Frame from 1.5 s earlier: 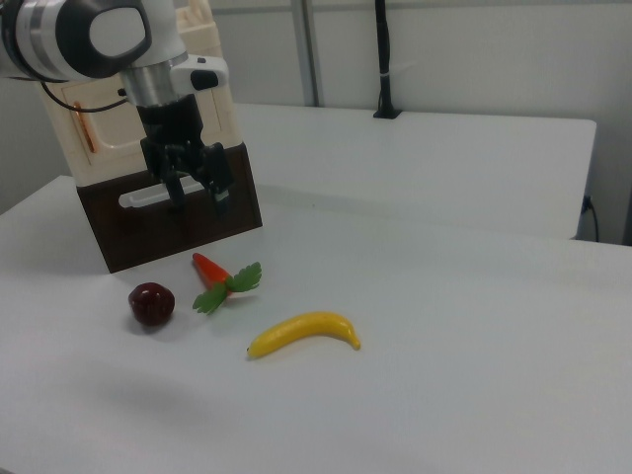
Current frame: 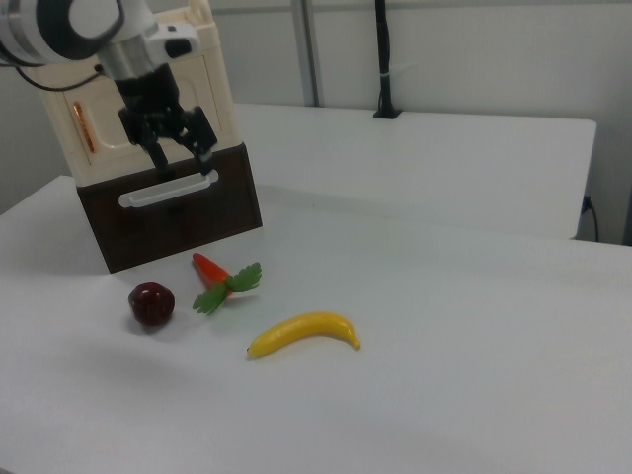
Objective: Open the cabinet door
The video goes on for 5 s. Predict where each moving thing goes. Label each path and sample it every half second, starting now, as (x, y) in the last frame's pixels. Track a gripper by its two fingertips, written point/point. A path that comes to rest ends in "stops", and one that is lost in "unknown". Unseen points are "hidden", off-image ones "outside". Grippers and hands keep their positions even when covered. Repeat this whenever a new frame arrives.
cream cabinet door with orange handle: (144, 111) (144, 111) (144, 111) (144, 111) (144, 111) (144, 111) (144, 111) (144, 111) (146, 112) (148, 114) (160, 118)
gripper: (211, 173)/(170, 168) (166, 131)/(121, 132) (135, 115)/(88, 119) (113, 116)/(67, 121) (101, 123)/(78, 125) (95, 121)/(78, 123) (92, 119)/(79, 120) (90, 116)/(83, 117) (90, 120)/(83, 121) (93, 125)/(86, 126) (150, 147)/(116, 150)

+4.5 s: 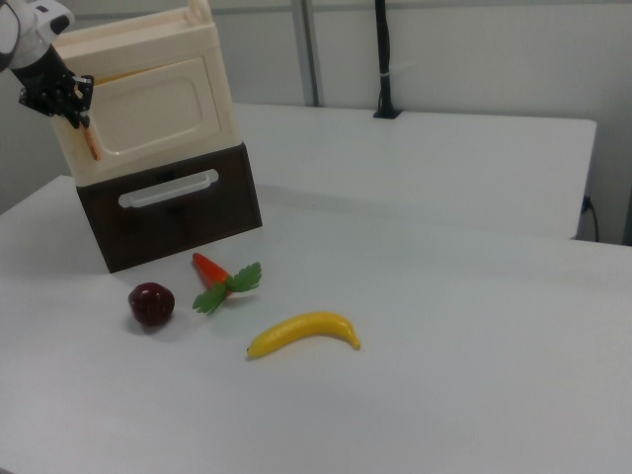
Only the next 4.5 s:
cream cabinet door with orange handle: (147, 114) (160, 118) (171, 121) (184, 121) (203, 121) (222, 121) (226, 120) (229, 120) (239, 116) (246, 113)
gripper: (92, 124)/(85, 125) (146, 147)/(114, 150) (172, 116)/(125, 120) (150, 103)/(101, 109) (119, 95)/(72, 99) (181, 127)/(138, 127) (214, 137)/(172, 136) (229, 158)/(188, 155) (236, 185)/(195, 181) (237, 217)/(196, 209)

